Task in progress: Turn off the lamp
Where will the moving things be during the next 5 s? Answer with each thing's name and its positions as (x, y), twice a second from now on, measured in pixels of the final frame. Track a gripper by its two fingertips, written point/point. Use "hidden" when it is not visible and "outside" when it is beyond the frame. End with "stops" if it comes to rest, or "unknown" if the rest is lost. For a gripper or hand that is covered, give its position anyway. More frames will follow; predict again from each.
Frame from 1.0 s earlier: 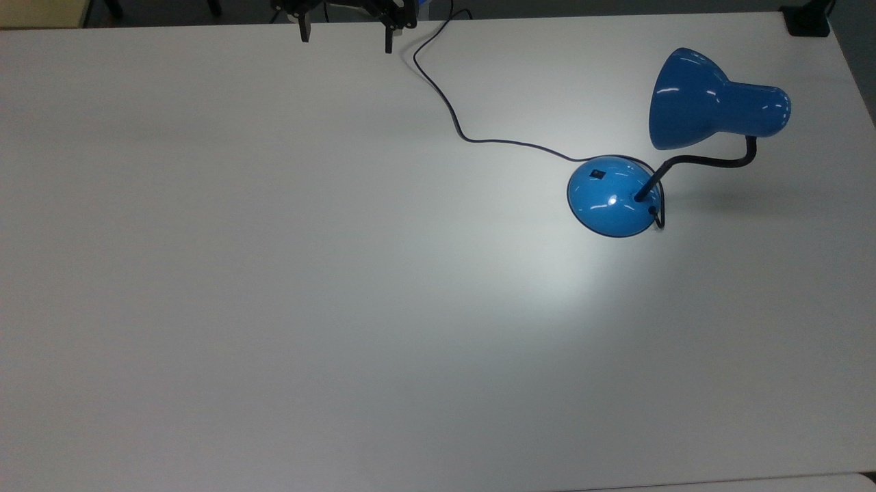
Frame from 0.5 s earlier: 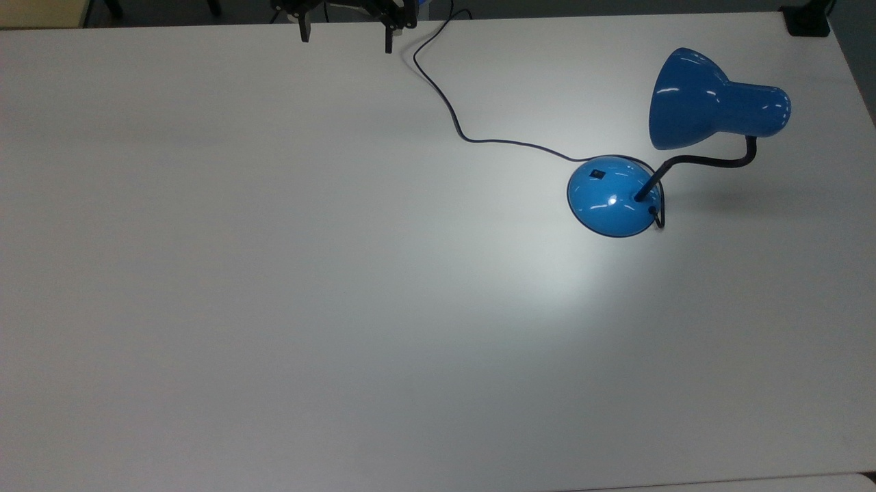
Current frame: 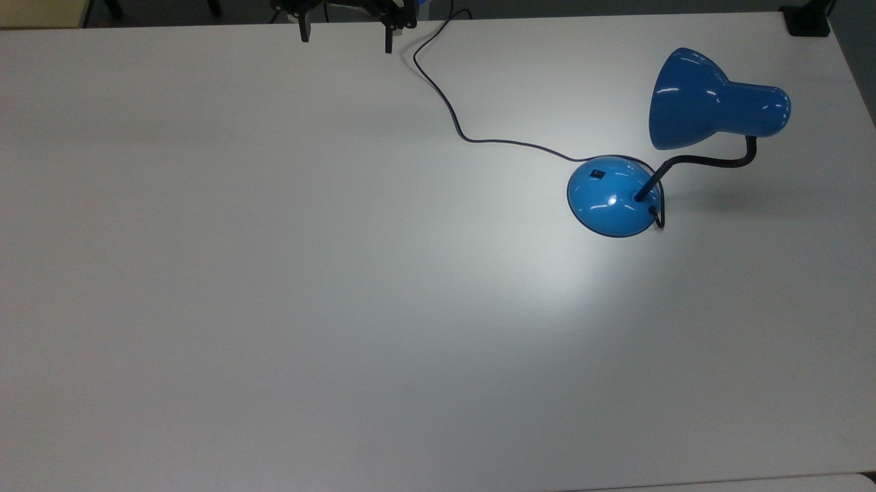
gripper: (311, 36)/(386, 46) (314, 38)/(383, 47) (340, 49)/(358, 51) (349, 50)/(350, 50) (388, 60)/(389, 60) (494, 106)/(494, 106) (540, 130)/(541, 130) (561, 153)/(561, 153) (577, 159)/(577, 159) (590, 171)/(591, 171) (588, 173)/(588, 173)

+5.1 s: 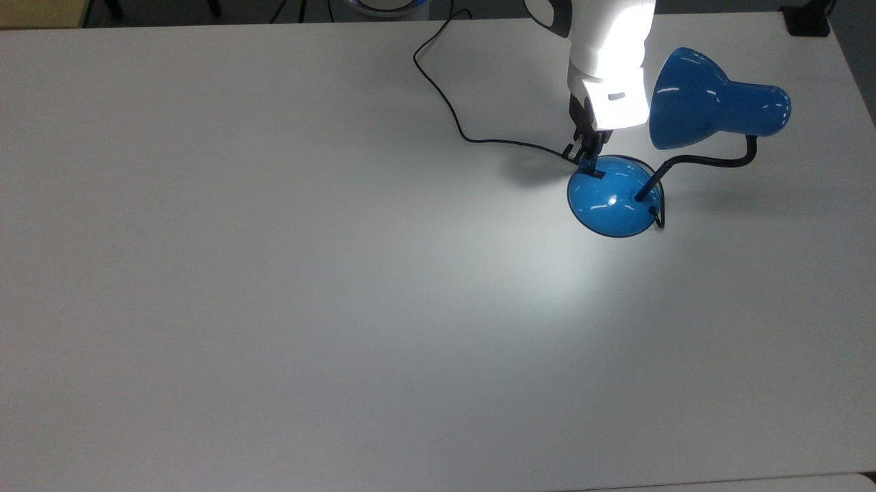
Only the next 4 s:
gripper: (588, 173)/(588, 173) (588, 173)/(589, 173) (592, 173)/(592, 172) (590, 174)/(590, 174) (568, 161)/(568, 161) (469, 127)/(470, 127) (379, 82)/(401, 80) (321, 50)/(396, 50) (280, 30)/(359, 35)

